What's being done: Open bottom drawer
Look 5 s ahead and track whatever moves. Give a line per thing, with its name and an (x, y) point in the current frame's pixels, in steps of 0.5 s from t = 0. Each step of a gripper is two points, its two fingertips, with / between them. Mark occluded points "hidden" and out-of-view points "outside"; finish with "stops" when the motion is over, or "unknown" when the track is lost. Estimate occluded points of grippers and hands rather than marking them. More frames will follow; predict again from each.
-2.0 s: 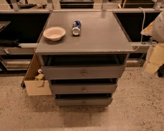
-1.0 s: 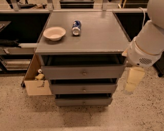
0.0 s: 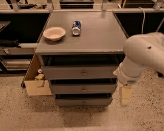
white robot gripper with yellow fingers: (114, 73)/(124, 106) (107, 85)/(118, 115) (104, 91)/(114, 119) (102, 93)/(112, 120) (98, 97)/(108, 122) (95, 101)/(104, 125) (94, 102)/(102, 125) (94, 102)/(101, 125) (93, 101)/(98, 123) (91, 99)/(95, 121) (90, 98)/(93, 120)

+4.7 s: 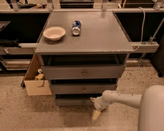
white robot gripper with yellow fingers: (90, 98)/(93, 120) (90, 98)/(92, 120) (90, 98)/(93, 120) (91, 100)/(96, 121) (92, 109)/(100, 129) (92, 112)/(101, 130) (94, 110)/(103, 128) (96, 105)/(105, 124) (98, 101)/(107, 120) (97, 101)/(106, 119) (97, 99)/(105, 117)

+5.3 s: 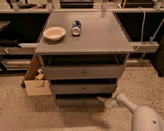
white robot gripper with yellow fingers: (97, 97)/(104, 116) (96, 96)/(102, 114) (95, 95)/(101, 113) (95, 96)/(100, 112) (95, 96)/(97, 108) (95, 99)/(96, 107) (95, 99)/(96, 106) (95, 99)/(96, 106) (95, 99)/(96, 106) (95, 96)/(100, 112) (94, 95)/(101, 114)

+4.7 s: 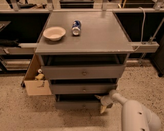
grey drawer with round knob: (84, 102) (84, 102) (84, 102) (84, 103) (84, 105) (84, 108) stops
white robot gripper with yellow fingers: (95, 95)/(101, 113) (94, 96)/(101, 114) (94, 97)/(99, 114) (94, 100)/(98, 114) (94, 104)/(96, 110) (95, 110)/(97, 117) (94, 111)/(96, 117) (94, 111)/(96, 117) (94, 111)/(96, 117) (94, 110)/(97, 119) (93, 108)/(99, 125)

